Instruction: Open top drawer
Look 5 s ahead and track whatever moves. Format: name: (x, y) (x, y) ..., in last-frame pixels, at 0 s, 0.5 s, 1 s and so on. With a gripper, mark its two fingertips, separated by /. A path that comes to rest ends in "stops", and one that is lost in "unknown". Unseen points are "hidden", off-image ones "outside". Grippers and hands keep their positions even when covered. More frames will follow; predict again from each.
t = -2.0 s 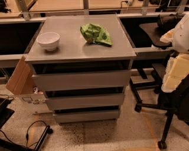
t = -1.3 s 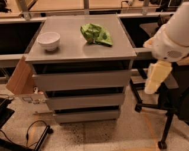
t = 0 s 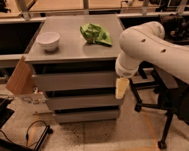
robot gripper with yellow fingers: (119, 98)/(118, 96) (116, 98)/(115, 96) (113, 99)/(112, 97) (112, 100)/(112, 97) (111, 100)/(110, 98) (109, 98)/(108, 96) (107, 97)/(107, 95) (106, 93)/(106, 86) (105, 89)/(105, 77) (107, 85)/(105, 73) (107, 84)/(106, 73)

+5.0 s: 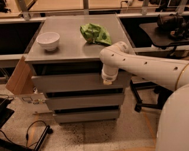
robot gripper with yellow fingers: (107, 84)/(106, 73) (106, 87)/(105, 76) (105, 90)/(105, 78) (106, 88)/(105, 76) (107, 85)/(106, 74) (107, 84)/(106, 73) (107, 84)/(106, 73) (107, 84)/(106, 73) (107, 85)/(106, 73) (106, 95)/(105, 90) (105, 98)/(105, 96)

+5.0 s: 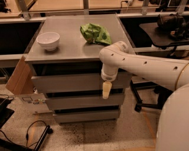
gray top drawer: (82, 78) (82, 78) (82, 78) (82, 78) (82, 80) (82, 82) (82, 84) stops
robot gripper with yellow fingers: (105, 98)/(105, 96) (106, 97)/(105, 95) (106, 98)/(105, 95) (105, 95)/(105, 87) (105, 91)/(105, 82) (105, 89)/(105, 79) (105, 93)/(105, 83) (105, 95)/(105, 86) (104, 101)/(104, 95) (103, 102)/(103, 97) (103, 107)/(103, 102)

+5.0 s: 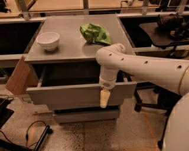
gray top drawer: (82, 84) (82, 91) (82, 94) (82, 95) (82, 97) (82, 98) stops
robot gripper with yellow fingers: (103, 107)/(103, 102) (101, 110)/(101, 103) (99, 112)/(100, 104) (98, 114)/(99, 105) (96, 115)/(97, 106) (94, 120)/(96, 112) (91, 127)/(93, 121) (92, 123)/(93, 119) (95, 113)/(96, 109) (112, 95)/(111, 83) (120, 88)/(118, 75)

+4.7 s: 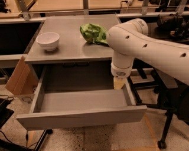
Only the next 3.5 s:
gray top drawer: (83, 99) (83, 99) (83, 99) (83, 99) (83, 101) (83, 103) (83, 103) (83, 106)
robot gripper with yellow fingers: (118, 89)/(116, 75) (121, 88)/(119, 75) (124, 86)/(121, 75) (120, 96)/(118, 83) (116, 105)/(114, 91) (114, 112)/(112, 97) (114, 112)/(112, 97) (114, 119)/(112, 110)

